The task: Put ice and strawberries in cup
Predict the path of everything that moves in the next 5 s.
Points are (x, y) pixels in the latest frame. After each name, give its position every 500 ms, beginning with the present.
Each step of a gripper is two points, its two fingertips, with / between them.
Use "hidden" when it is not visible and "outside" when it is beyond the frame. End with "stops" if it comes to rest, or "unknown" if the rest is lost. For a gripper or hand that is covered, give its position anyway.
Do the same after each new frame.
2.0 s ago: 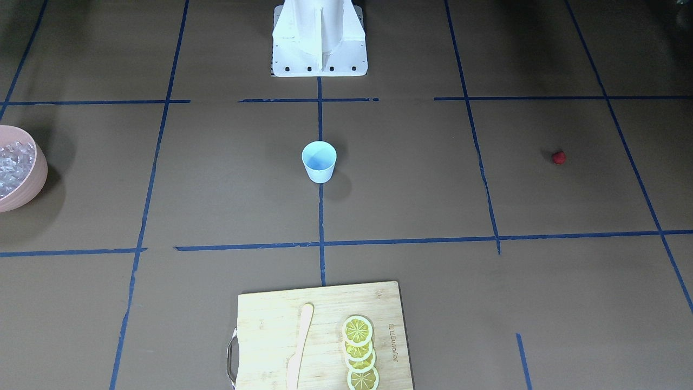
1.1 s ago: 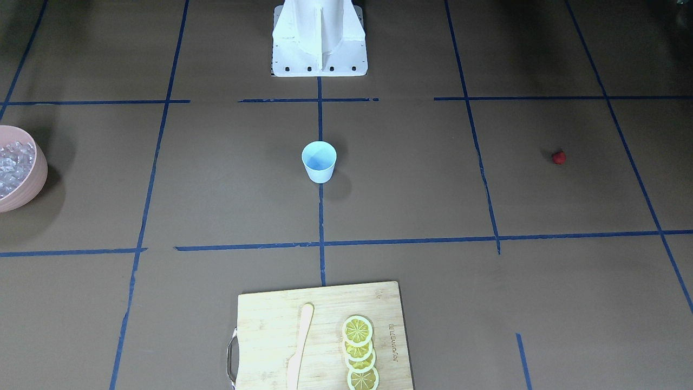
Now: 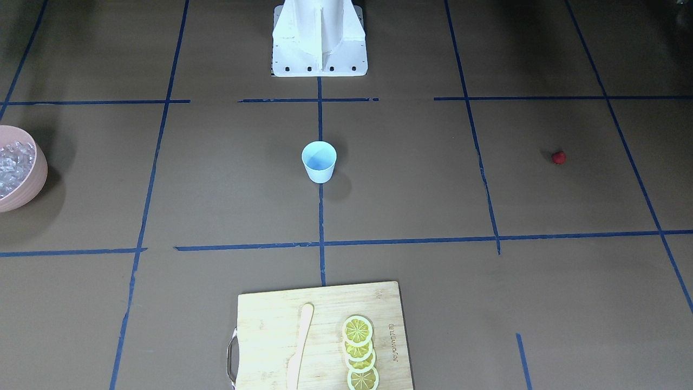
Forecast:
left gripper: outside outside outside outside (14, 156)/(19, 151) (15, 158)/(21, 152) (16, 161)/(23, 155) (16, 166)/(23, 160) (15, 170)/(23, 164) stops

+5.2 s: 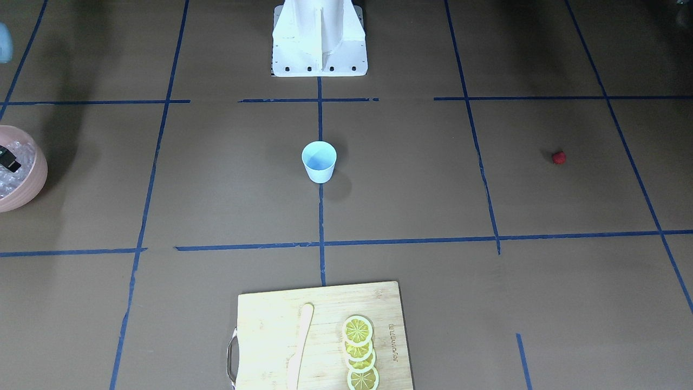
clear ice cube: (15, 170) (17, 165) (86, 143) (195, 128) (274, 125) (302, 143) (327, 158) hidden hidden hidden hidden
left gripper: (13, 171)/(21, 166) (15, 166)/(23, 160) (83, 144)/(92, 139) (191, 127)/(201, 126) (269, 123)/(280, 125) (298, 141)/(308, 143) (319, 155)/(328, 158) (289, 150)/(299, 152) (260, 145)/(269, 146) (225, 141)/(234, 140) (102, 144)/(112, 144)

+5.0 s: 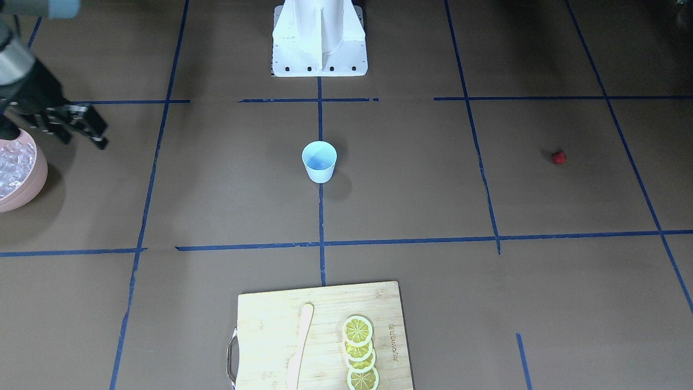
clear ice cube: hidden hidden hidden hidden hidden hidden hidden hidden hidden (60, 141) (103, 141)
left gripper: (95, 144)/(106, 144) outside outside outside outside outside outside outside outside (54, 139)/(68, 139) (98, 139)/(112, 139)

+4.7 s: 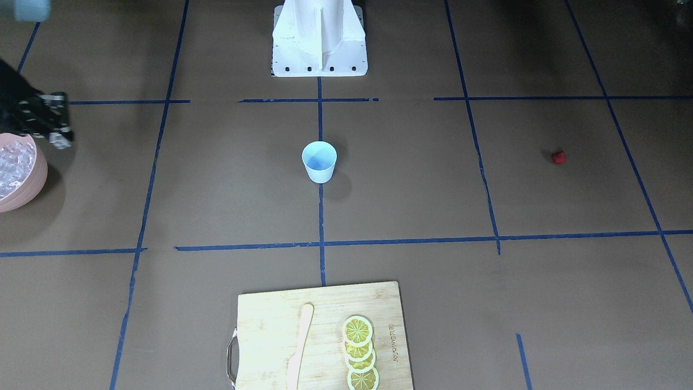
clear ice cube: (60, 141) (146, 141) (233, 142) (303, 144) (309, 153) (315, 163) stops
left gripper: (54, 139)/(68, 139) (141, 139)/(154, 139) (228, 140)/(240, 140) (297, 142)/(310, 142) (301, 146)/(318, 146) (305, 150)/(327, 150) (307, 151)/(331, 150) (252, 148)/(283, 147) (144, 149)/(186, 147) outside outside

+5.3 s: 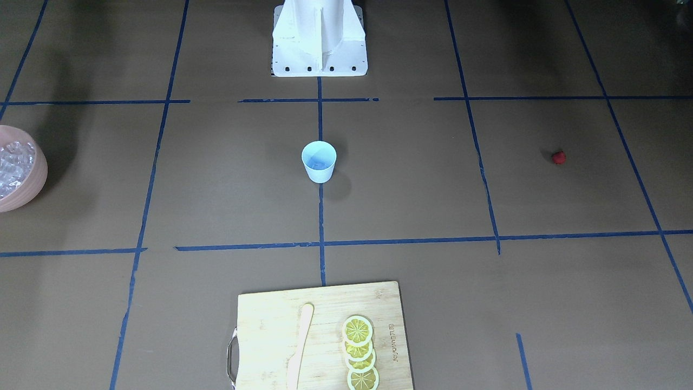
clear ice cube: hidden hidden hidden hidden hidden hidden hidden hidden (52, 156) (159, 150) (266, 143)
left gripper: outside outside outside outside outside outside outside outside (44, 154)/(64, 157) (152, 147)/(169, 151) (260, 141)/(275, 145)

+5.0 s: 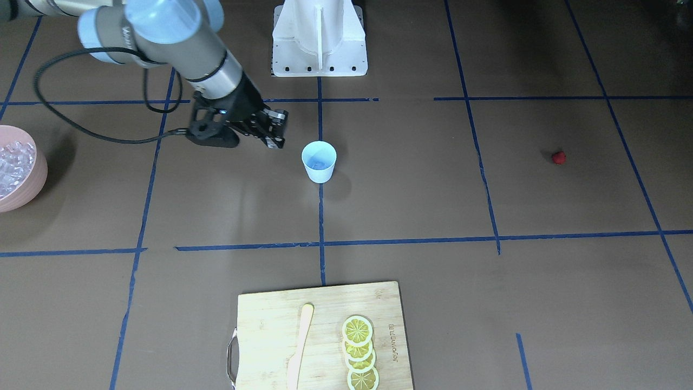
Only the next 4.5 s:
clear ice cube: (272, 143) (297, 142) (322, 142) (322, 149) (323, 157) (323, 162) stops
left gripper: (265, 141)/(280, 145) (291, 141)/(305, 145) (315, 142)/(328, 145) (314, 145)/(330, 148) (313, 148)/(332, 151) (298, 148)/(322, 152) (271, 144)/(303, 151) (238, 140)/(276, 148) (188, 132)/(228, 138) (138, 125)/(179, 129)
right gripper: outside outside outside outside outside outside outside (663, 111)/(671, 108) (615, 134)/(623, 129) (567, 158)/(575, 150)

